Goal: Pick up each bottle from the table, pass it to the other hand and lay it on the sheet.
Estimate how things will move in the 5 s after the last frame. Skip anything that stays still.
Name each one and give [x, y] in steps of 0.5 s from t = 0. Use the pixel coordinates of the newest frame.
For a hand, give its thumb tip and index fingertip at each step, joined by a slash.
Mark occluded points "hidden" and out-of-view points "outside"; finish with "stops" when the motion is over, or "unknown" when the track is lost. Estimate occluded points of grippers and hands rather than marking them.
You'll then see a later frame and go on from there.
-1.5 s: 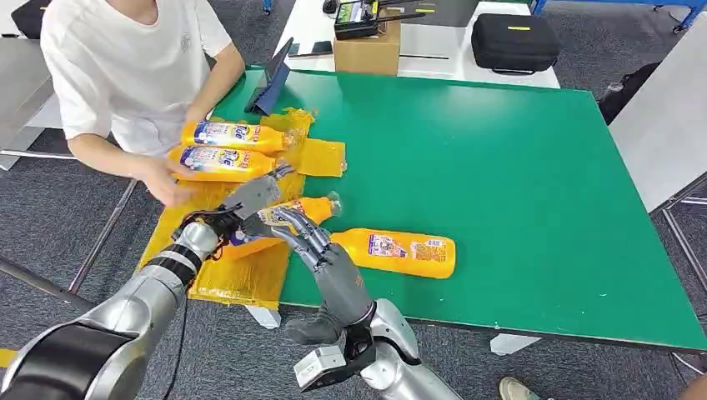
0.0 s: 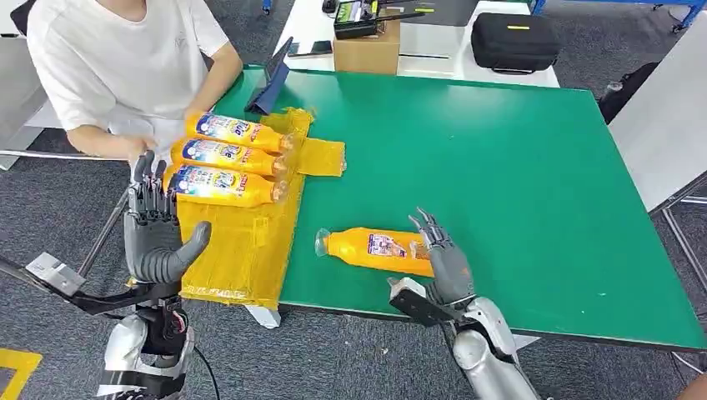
orange detergent bottle: [389, 251] [388, 248] [387, 245] [380, 236] [369, 235] [348, 233] [325, 230] [306, 230] [303, 244] [301, 257] [288, 248]
left robot hand: [207, 224]/[173, 186] [210, 227]/[178, 182] [214, 229]/[182, 178] [221, 228]/[191, 179] [233, 230]/[201, 183] [260, 255]/[228, 205] [292, 286]/[259, 232] [316, 309]/[283, 252] [314, 301]/[278, 249] [311, 292]/[273, 246] [297, 270]/[260, 231]
right robot hand: [392, 283]/[410, 217] [398, 275]/[412, 216] [403, 267]/[414, 216] [397, 256]/[402, 218] [393, 266]/[393, 223] [375, 273]/[378, 223] [353, 278]/[362, 221] [333, 285]/[348, 223] [321, 302]/[342, 240] [310, 318]/[336, 257] [320, 320]/[329, 251]
human hand on the left: [156, 145]/[149, 164] [189, 115]/[189, 129] [222, 85]/[229, 94] [230, 80]/[238, 88] stops

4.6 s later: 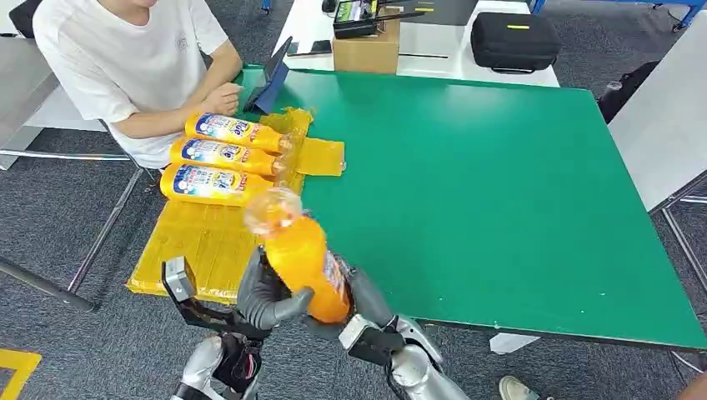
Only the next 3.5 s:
orange detergent bottle: [300, 260] [285, 246] [267, 230] [243, 214] [221, 253] [232, 245] [264, 243] [266, 249]
left robot hand: [310, 291]/[272, 245] [293, 265]/[257, 227] [278, 242]/[243, 204] [261, 237]/[238, 188] [234, 269]/[253, 230] [250, 263]/[265, 225] [293, 259]/[294, 191] [294, 224]/[267, 145]
right robot hand: [307, 322]/[335, 261] [323, 319]/[328, 249] [338, 316]/[324, 238] [347, 312]/[326, 233] [351, 306]/[321, 229] [344, 304]/[312, 229] [344, 299]/[316, 227] [350, 305]/[325, 228]
human hand on the left: [232, 85]/[242, 88] [232, 84]/[242, 88] [231, 82]/[241, 86] [233, 79]/[245, 82] [235, 75]/[252, 85] [236, 76]/[253, 85] [230, 75]/[250, 83] [230, 71]/[246, 70]

